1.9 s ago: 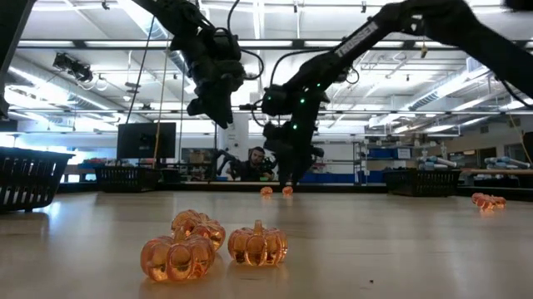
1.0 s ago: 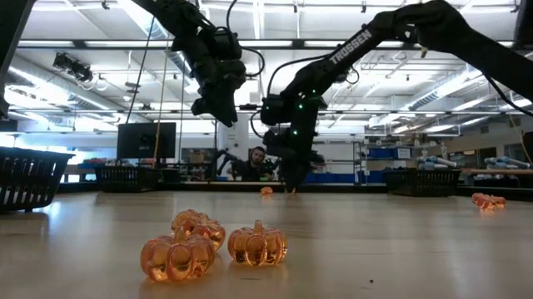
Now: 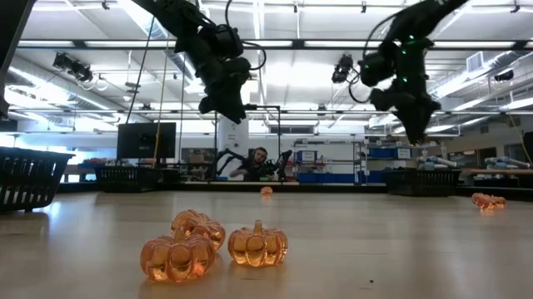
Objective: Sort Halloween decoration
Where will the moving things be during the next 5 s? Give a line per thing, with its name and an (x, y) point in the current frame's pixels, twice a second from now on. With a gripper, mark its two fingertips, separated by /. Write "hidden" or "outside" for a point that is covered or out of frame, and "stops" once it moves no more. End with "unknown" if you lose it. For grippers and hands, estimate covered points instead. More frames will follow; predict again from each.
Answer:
translucent orange pumpkin: (266, 191) (266, 191) (266, 191) (266, 191) (266, 191) (266, 191) (266, 191) (266, 191) (267, 191) (291, 189) (346, 193)
robot's left gripper: (240, 123)/(244, 118) (245, 120)/(250, 115) (247, 118)/(253, 112) (208, 129)/(215, 125) (200, 105)/(207, 101) (204, 91)/(210, 87) (238, 132)/(243, 128) (254, 187)/(260, 185) (267, 193)/(273, 190) (296, 186)/(300, 182) (299, 169)/(305, 161)
robot's right gripper: (413, 144)/(416, 144) (383, 158)/(395, 160) (283, 169)/(295, 173) (262, 187)/(273, 190) (268, 187)/(272, 188) (279, 188)/(277, 188) (312, 154)/(312, 154) (333, 132)/(333, 132) (337, 134)/(337, 134) (335, 131)/(336, 132) (340, 143)/(341, 144)

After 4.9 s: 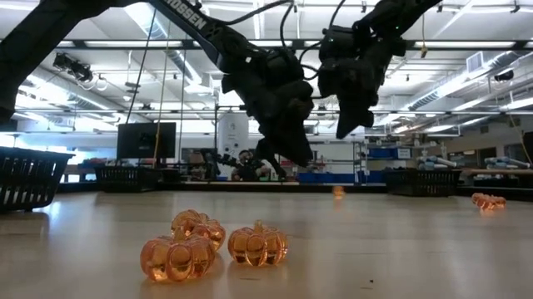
translucent orange pumpkin: (338, 192) (379, 197) (394, 199) (393, 199) hidden hidden hidden hidden hidden hidden hidden
robot's left gripper: (308, 164)/(313, 158) (270, 147)/(277, 138) (267, 131)/(274, 122) (260, 135)/(267, 127) (254, 138)/(261, 130) (245, 121)/(252, 114) (246, 116)/(252, 109) (246, 117)/(252, 109) (251, 114)/(256, 107) stops
robot's right gripper: (339, 136)/(339, 137) (386, 173)/(386, 178) (404, 197)/(396, 198) (398, 202)/(391, 202) (396, 200)/(393, 200) (382, 147)/(383, 146) (408, 158)/(415, 157) (445, 150)/(466, 149) (470, 172)/(497, 176) (483, 203)/(510, 203) (497, 209)/(508, 209)

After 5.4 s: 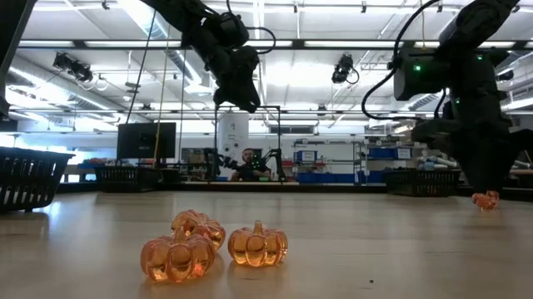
translucent orange pumpkin: (491, 197) (437, 193) (377, 192) (314, 192) (265, 193) (271, 192) (277, 192) (281, 193) (283, 194) (284, 194) (304, 189)
robot's left gripper: (254, 112)/(259, 105) (253, 112)/(258, 105) (250, 114)/(255, 107) (249, 118)/(252, 112) (219, 163)/(221, 154) (217, 164)/(220, 156) (220, 163)/(222, 155) (221, 163)/(225, 154) (232, 158)/(235, 151) (229, 159)/(232, 153) (228, 160)/(233, 152)
robot's right gripper: (487, 199)/(498, 199) (434, 168)/(441, 169) (449, 155)/(451, 155) (339, 142)/(350, 150) (265, 172)/(279, 179) (256, 192)/(270, 197) (270, 196)/(272, 197) (310, 161)/(310, 161) (278, 188)/(288, 189) (279, 194)/(288, 195) (295, 195)/(298, 195)

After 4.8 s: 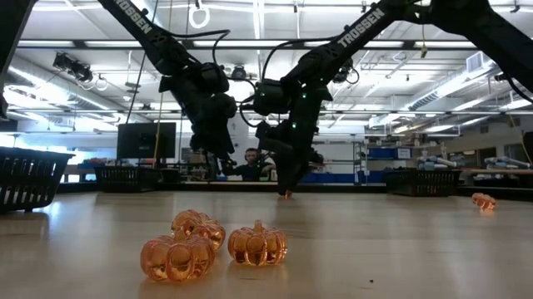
translucent orange pumpkin: (285, 194) (328, 181) (381, 152) (410, 167) hidden hidden hidden hidden hidden hidden hidden
robot's left gripper: (228, 160)/(233, 153) (227, 160)/(234, 152) (234, 158)/(241, 150) (246, 152)/(254, 143) (253, 148)/(259, 133) (231, 122)/(226, 99) (212, 117)/(204, 94) (223, 114)/(218, 92) (232, 114)/(230, 93) (243, 114)/(243, 95) (266, 108)/(269, 91)
robot's right gripper: (281, 194)/(287, 195) (323, 178)/(326, 178) (390, 149)/(393, 149) (404, 163)/(411, 162) (401, 131)/(413, 136) (475, 171)/(498, 170) (470, 211)/(490, 205) (496, 209)/(503, 206) (509, 184)/(517, 184) outside outside

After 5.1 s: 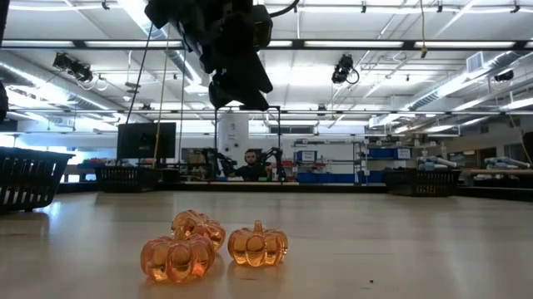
robot's left gripper: (266, 108)/(268, 91) (260, 112)/(263, 95) (259, 113)/(261, 97) (251, 110)/(255, 95) (252, 98)/(258, 84) (251, 102)/(260, 90) (255, 97)/(266, 82) (241, 54)/(248, 25) (202, 37)/outside (153, 52)/outside (135, 56)/(119, 0)
robot's right gripper: outside outside outside outside (434, 160)/(439, 159) (407, 158)/(417, 158) (396, 153)/(405, 159) (425, 138)/(438, 148) outside outside outside

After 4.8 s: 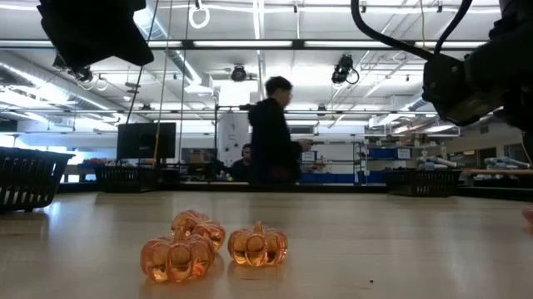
translucent orange pumpkin: (531, 216) (531, 213) hidden hidden hidden hidden (491, 206) (408, 213) stops
robot's left gripper: (145, 60)/(134, 9) (110, 47)/outside (109, 48)/outside (109, 48)/outside (106, 57)/outside (119, 78)/(107, 34) (170, 95)/(171, 66) (184, 114)/(192, 95) (157, 99)/(163, 68) (170, 82)/(178, 41) (169, 87)/(175, 49)
robot's right gripper: outside outside outside outside outside outside (447, 124)/(449, 124) (425, 151)/(438, 168) (399, 211)/(418, 229) (395, 225)/(403, 226) (420, 175)/(420, 175)

